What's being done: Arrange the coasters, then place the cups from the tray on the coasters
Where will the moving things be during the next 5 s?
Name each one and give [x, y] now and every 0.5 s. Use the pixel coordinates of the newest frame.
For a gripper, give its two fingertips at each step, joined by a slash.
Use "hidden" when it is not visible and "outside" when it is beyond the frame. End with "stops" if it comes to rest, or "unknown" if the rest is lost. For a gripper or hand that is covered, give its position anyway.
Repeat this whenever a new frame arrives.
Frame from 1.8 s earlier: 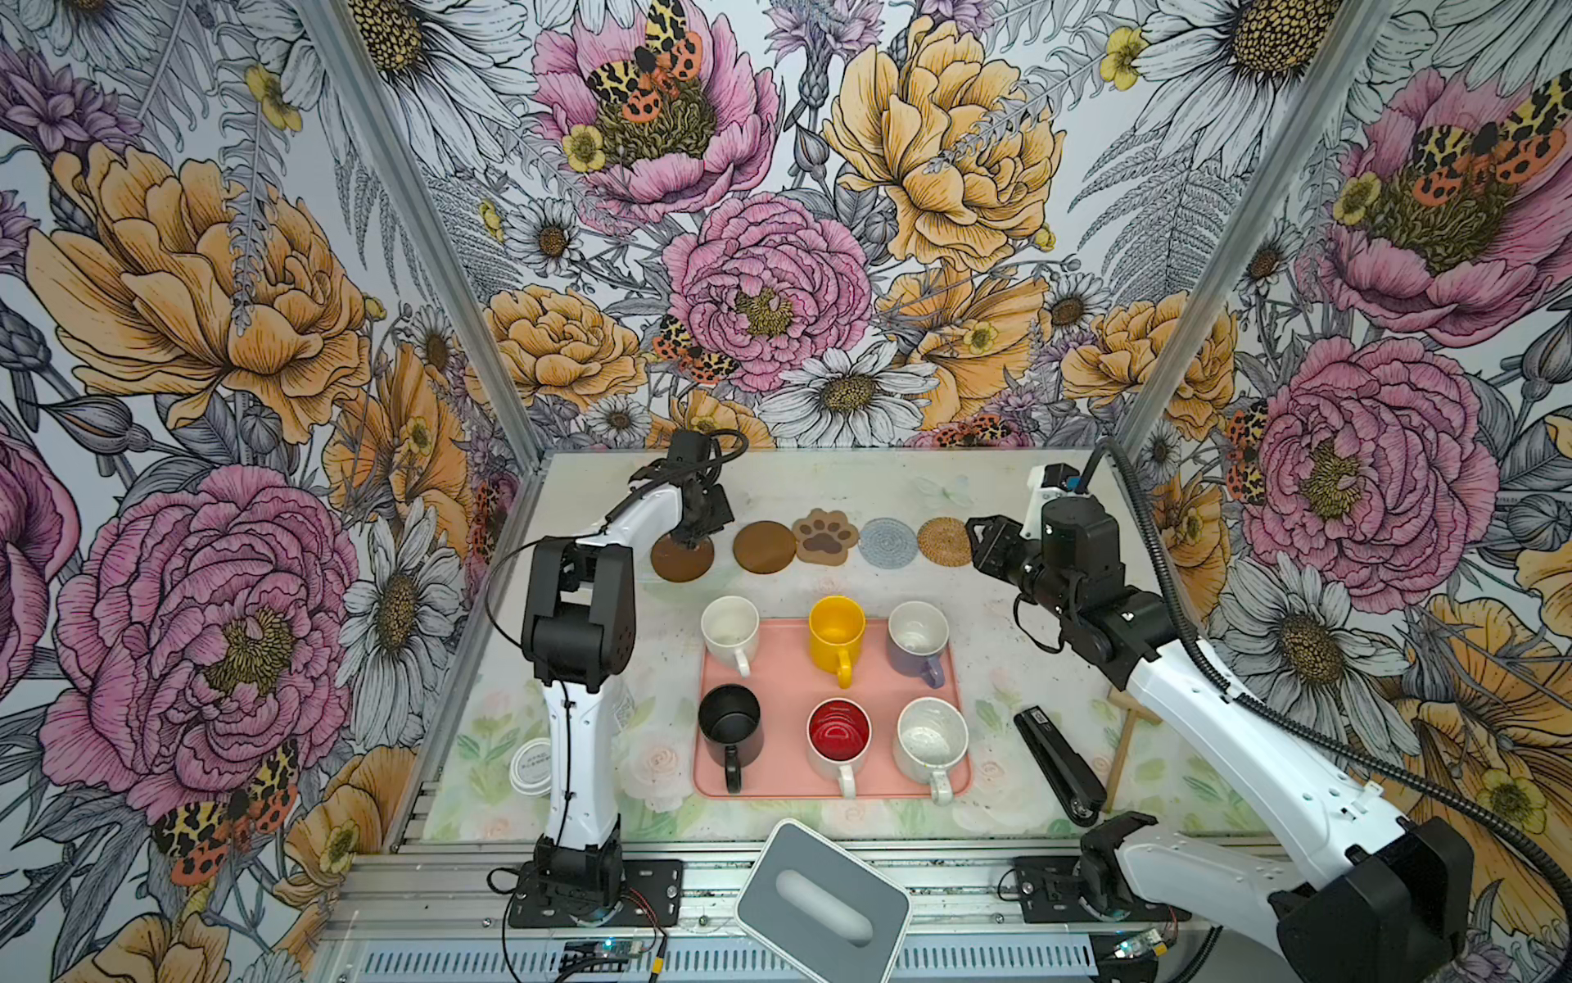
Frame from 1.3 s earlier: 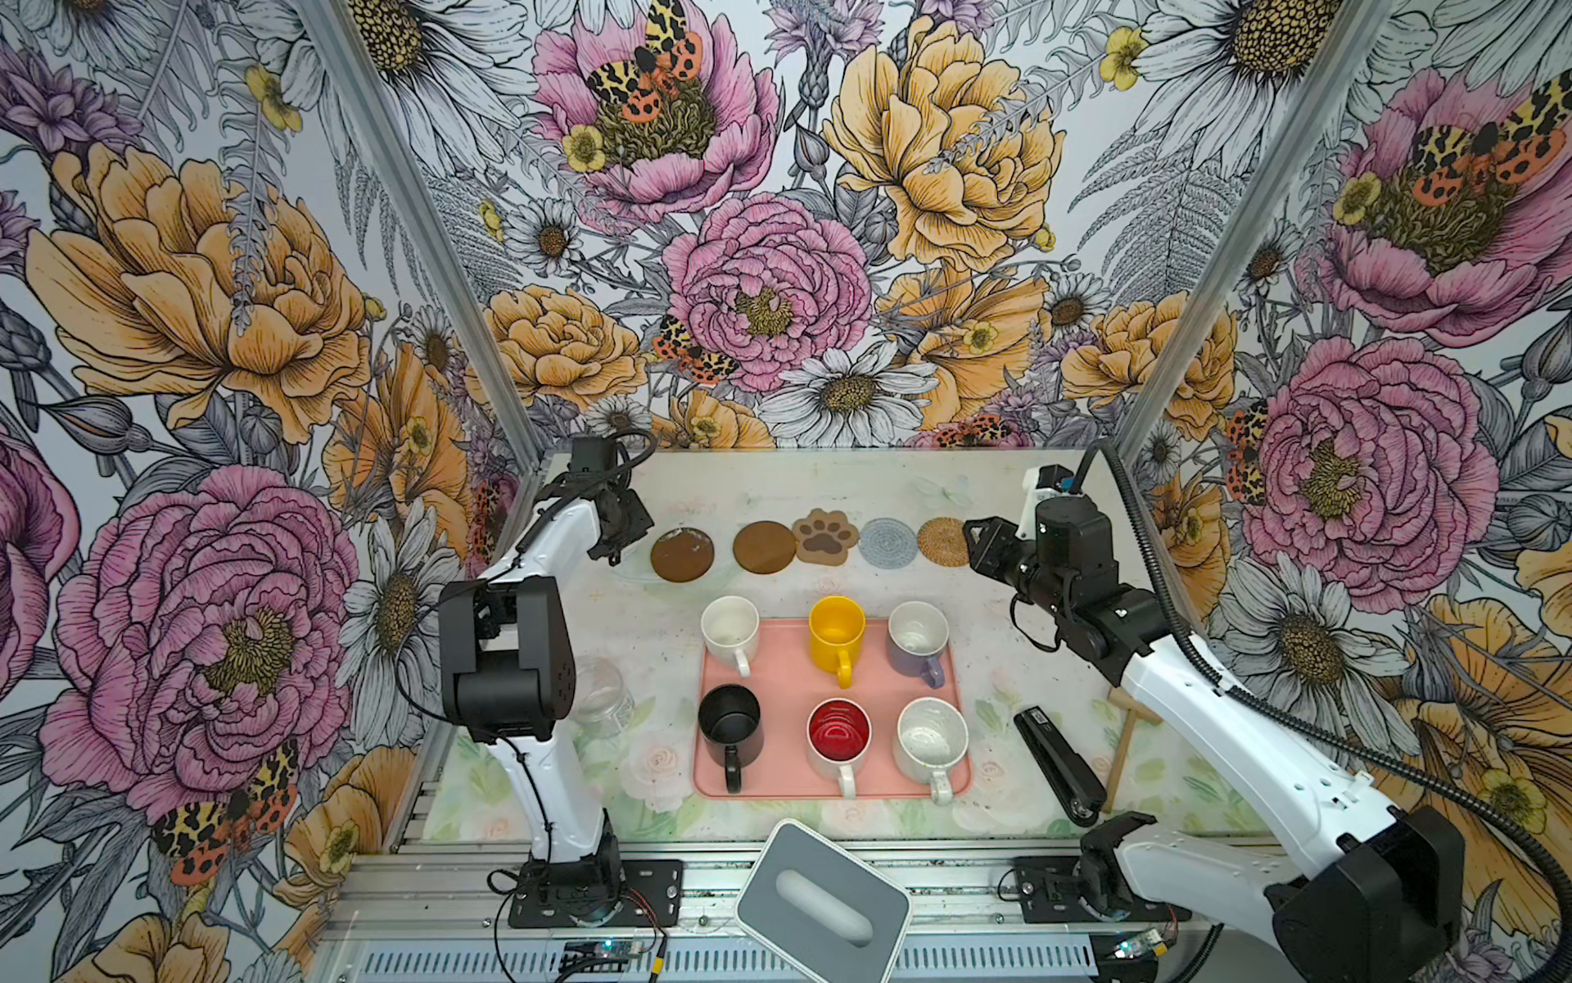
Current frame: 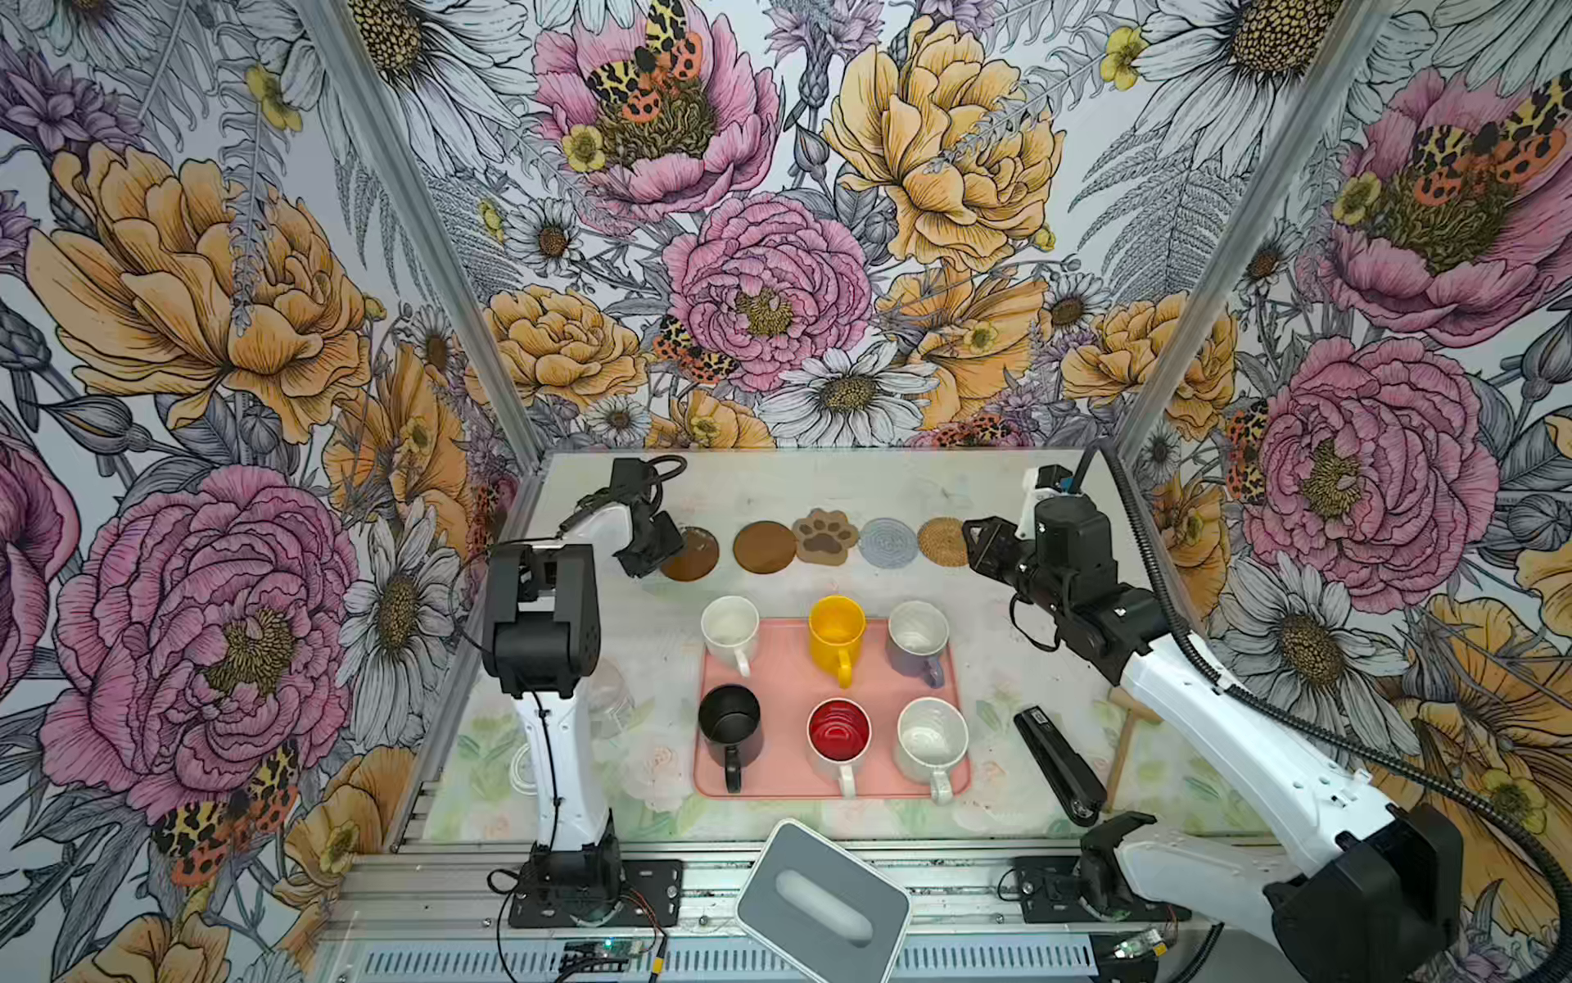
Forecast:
left gripper: [646, 573]/[656, 565] [656, 569]/[666, 562] [660, 564]/[670, 557] [671, 552]/[681, 548] [726, 563]/[736, 561] [740, 576]/[750, 573] [744, 578]/[754, 576] [742, 573]/[752, 570] [738, 567]/[747, 564] [732, 545]/[741, 543] [745, 526]/[755, 524]

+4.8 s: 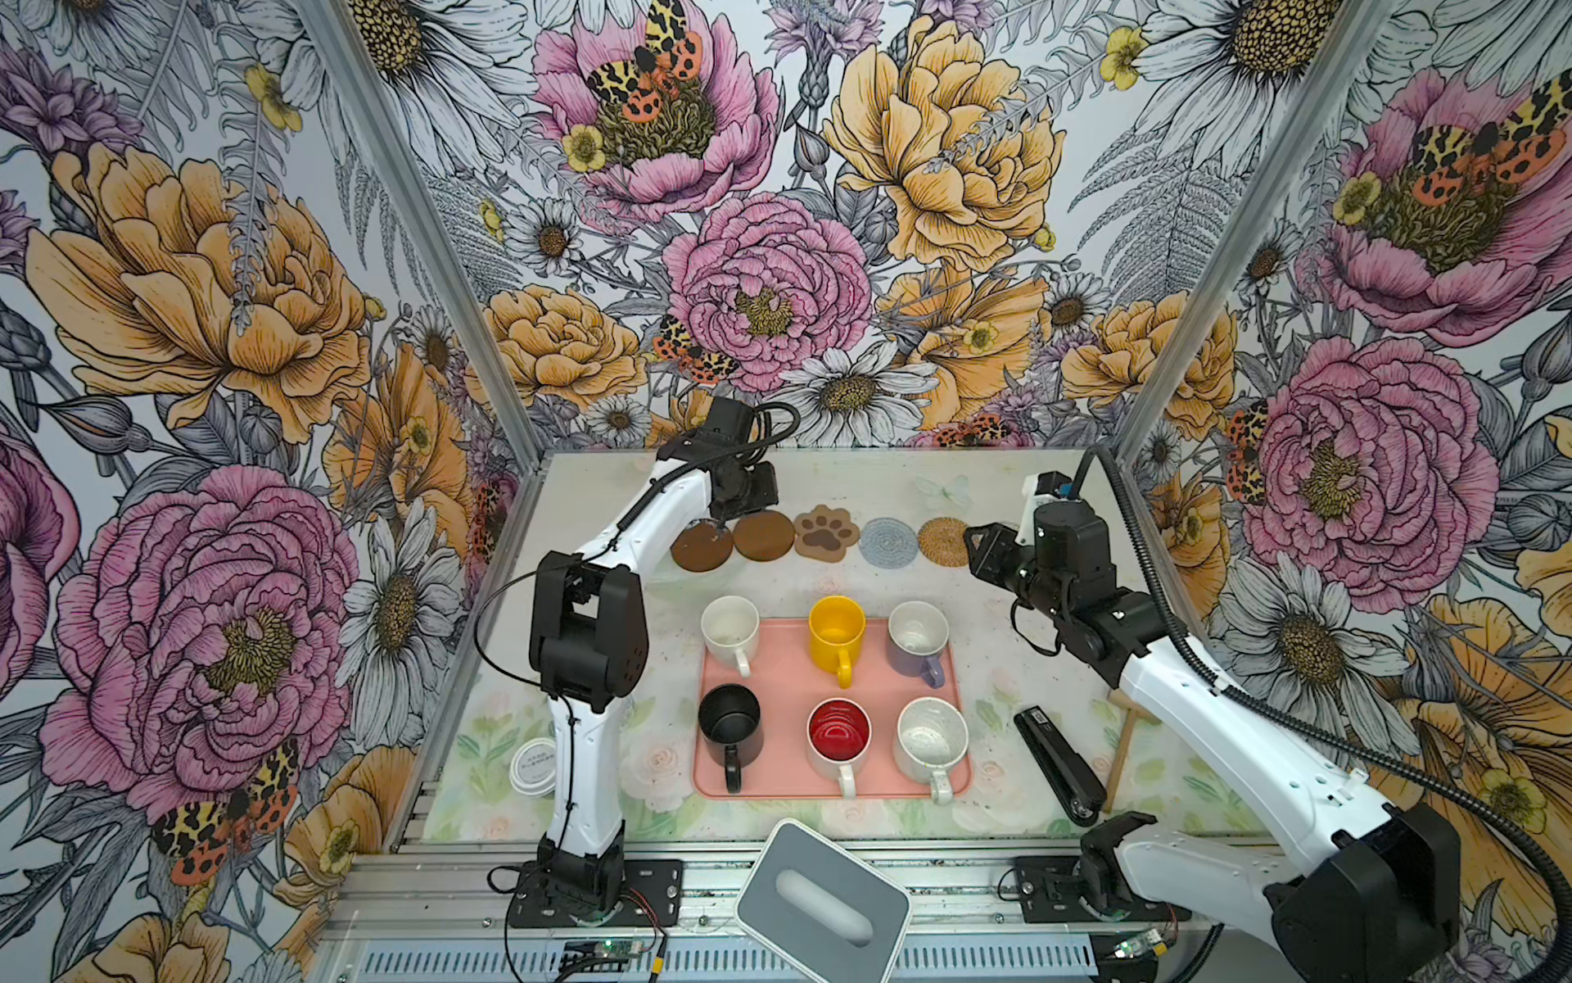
left gripper: [727, 528]/[737, 526] [781, 522]/[791, 519] [793, 534]/[803, 532] [797, 542]/[807, 539] [800, 546]/[809, 543] [801, 546]/[811, 544] [803, 531]/[813, 528] [795, 541]/[804, 539] [764, 515]/[778, 513] [735, 524]/[759, 522] [706, 562]/[733, 564]
right gripper: [965, 531]/[973, 563] [963, 531]/[971, 563] [963, 531]/[970, 563] [963, 531]/[970, 563] [963, 531]/[970, 563] [967, 529]/[974, 561] [968, 528]/[975, 560] [968, 528]/[975, 560] [961, 530]/[969, 562] [918, 531]/[927, 563] [881, 563]/[891, 595]

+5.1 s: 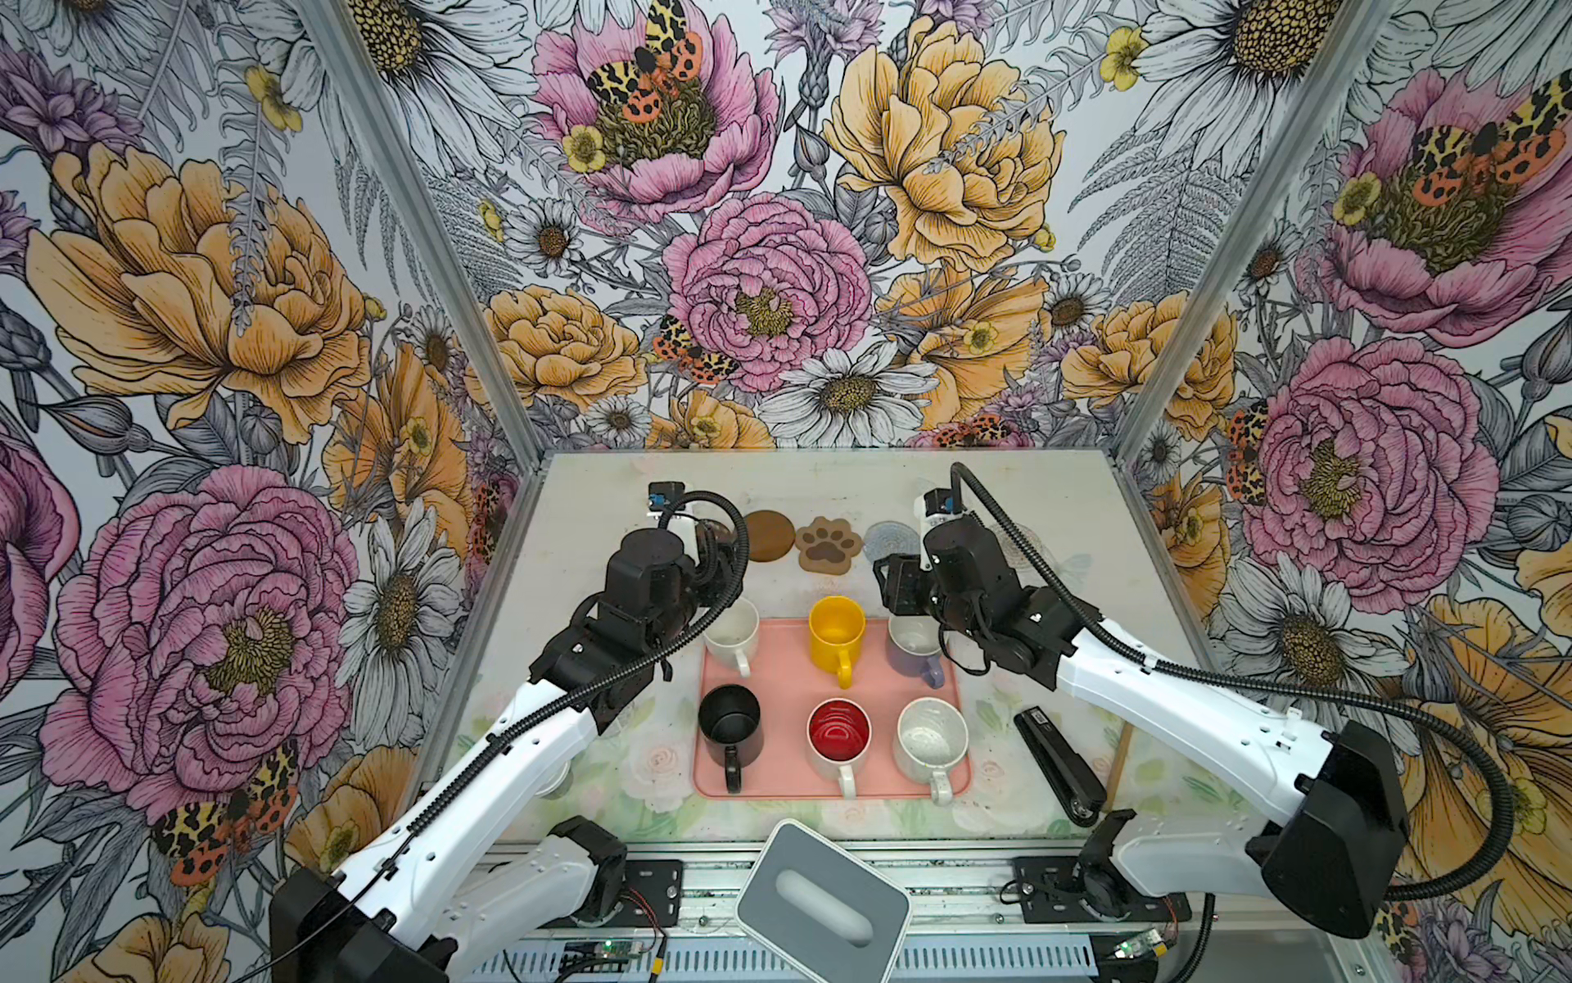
lavender mug: [919, 639] [919, 639] [919, 639] [919, 639] [919, 639] [919, 639] [919, 639] [919, 639] [919, 639] [929, 618] [949, 577]
right gripper: [877, 568]/[887, 600] [901, 608]/[915, 632] [924, 649]/[943, 659] [914, 664]/[938, 668] [916, 656]/[941, 659] [916, 656]/[941, 657] [916, 658]/[939, 658] [918, 659]/[935, 659] [920, 659]/[932, 659] [931, 639]/[941, 639] [951, 602]/[961, 602]

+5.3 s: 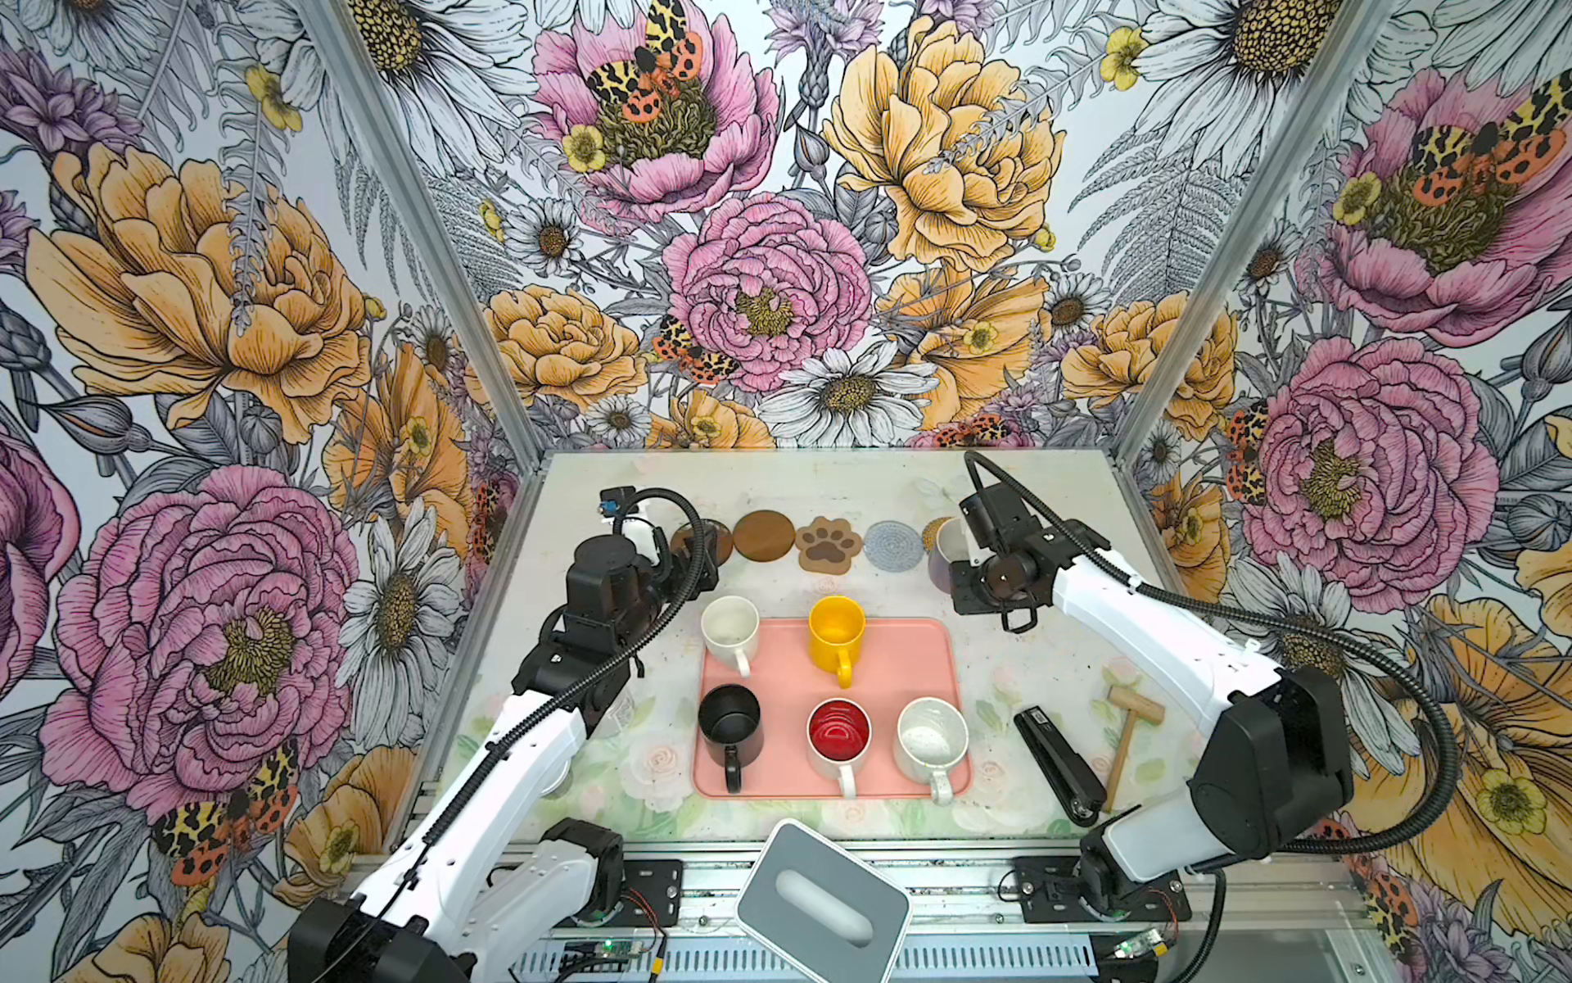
lavender mug: [960, 553] [995, 530] [1015, 518] [1018, 514] [1017, 517] stops
right gripper: [963, 580]/[973, 580] [996, 553]/[1006, 553] [1014, 535]/[1023, 535] [1013, 527]/[1023, 527] [1012, 530]/[1022, 530] [1010, 535]/[1020, 535] [1010, 536]/[1019, 536] [1010, 536]/[1021, 536] [1008, 539]/[1025, 539] stops

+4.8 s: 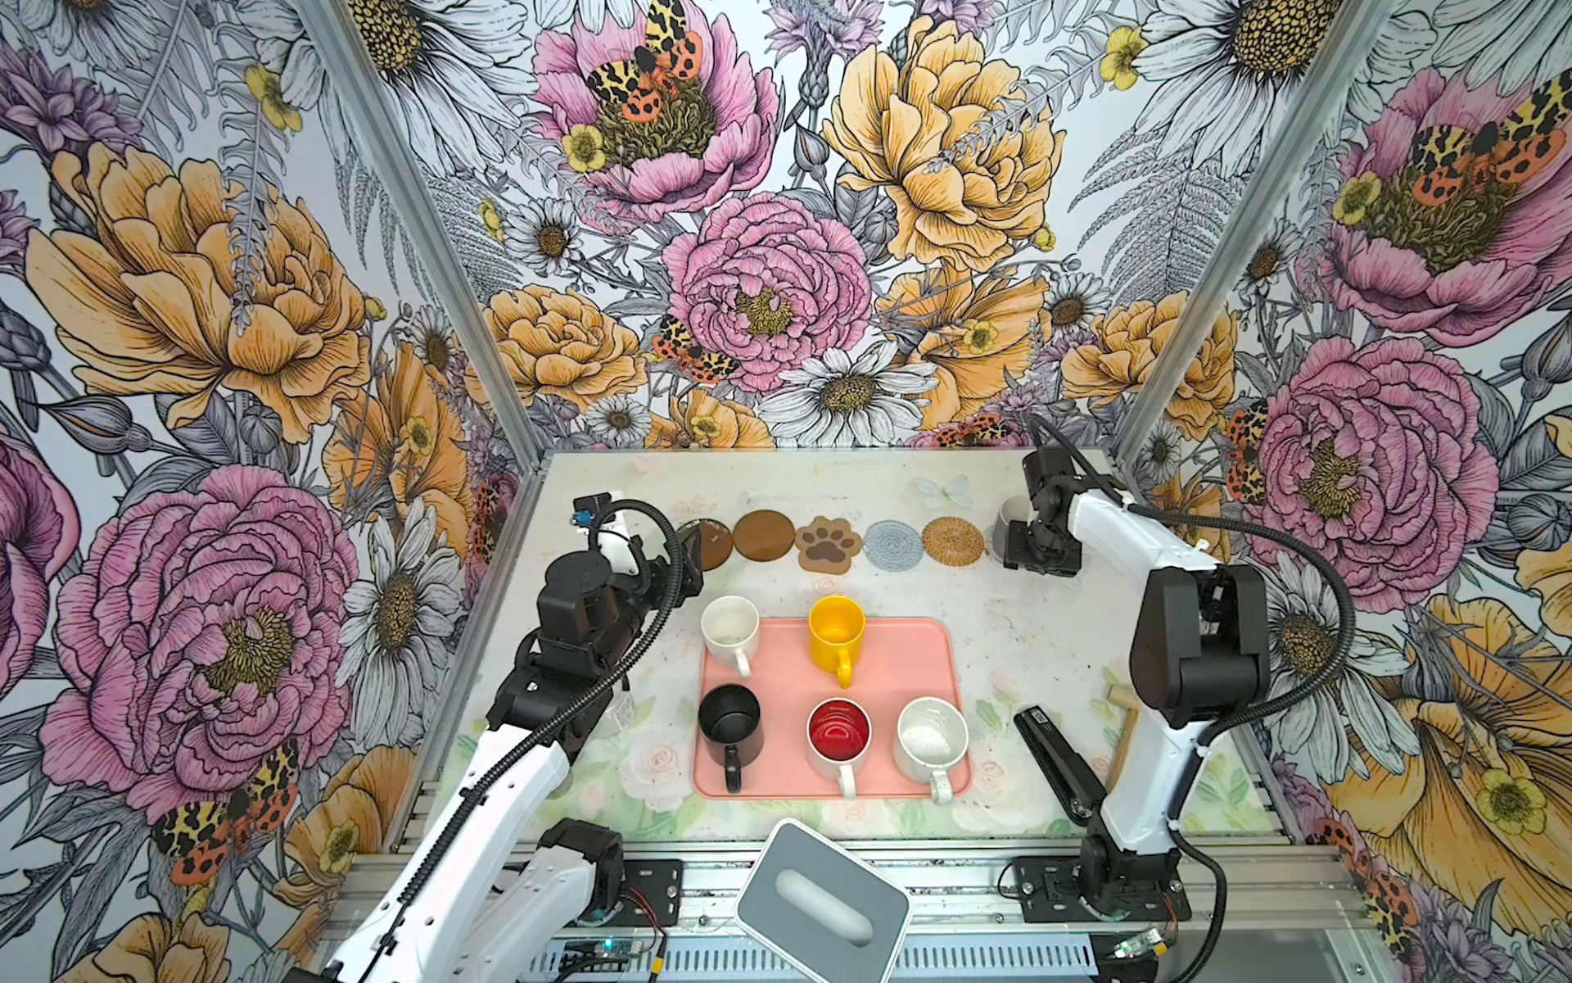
left gripper: [661, 565]/[690, 570] [661, 565]/[690, 570] [661, 565]/[690, 570] [666, 568]/[695, 573] [688, 597]/[720, 602] [725, 629]/[761, 634] [722, 634]/[759, 636] [720, 646]/[757, 649] stops
right gripper: [1010, 546]/[1034, 548] [1012, 523]/[1034, 531] [926, 509]/[936, 538] [894, 526]/[904, 555] [890, 534]/[900, 563] [906, 543]/[916, 573] stops

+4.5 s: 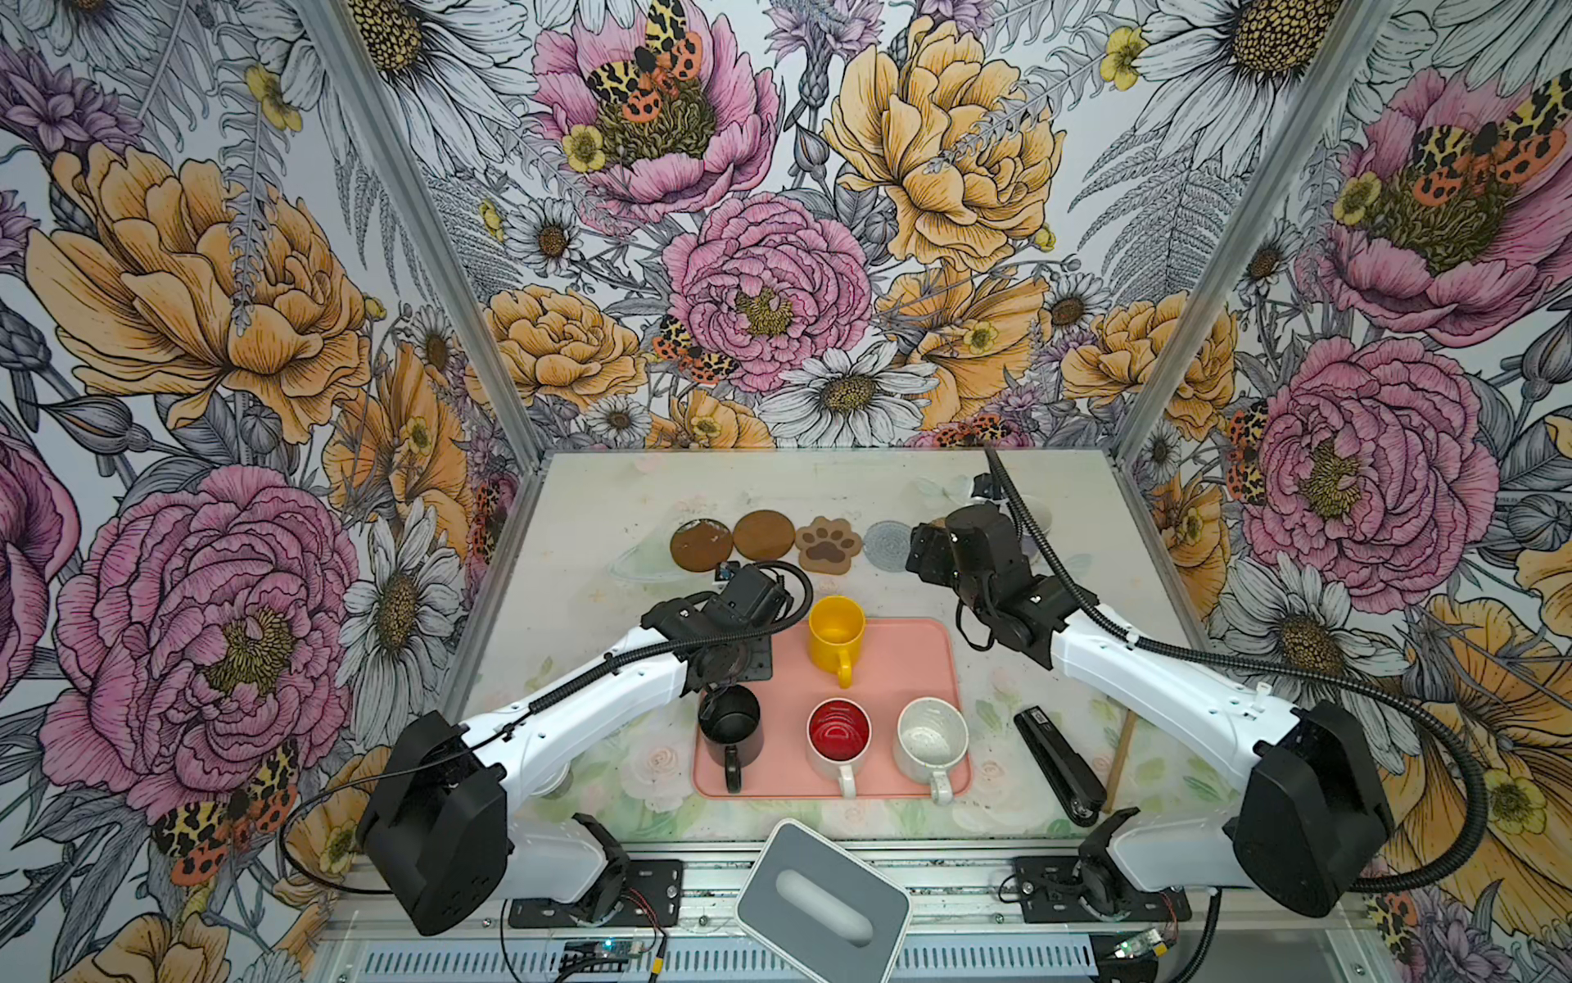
left gripper: [730, 651]/[761, 651] [730, 654]/[761, 654] [732, 654]/[761, 654] [732, 654]/[759, 654] [735, 656]/[753, 656] [736, 655]/[748, 655] [735, 654]/[747, 654] [729, 638]/[741, 638] [722, 617]/[734, 617] [703, 594]/[715, 594] [681, 589]/[693, 589]
right gripper: [911, 538]/[921, 568] [911, 538]/[921, 568] [911, 538]/[921, 568] [911, 538]/[921, 568] [911, 538]/[921, 568] [913, 539]/[923, 569] [916, 540]/[926, 570] [915, 544]/[925, 573] [911, 546]/[921, 575] [891, 536]/[898, 567] [872, 527]/[877, 558]

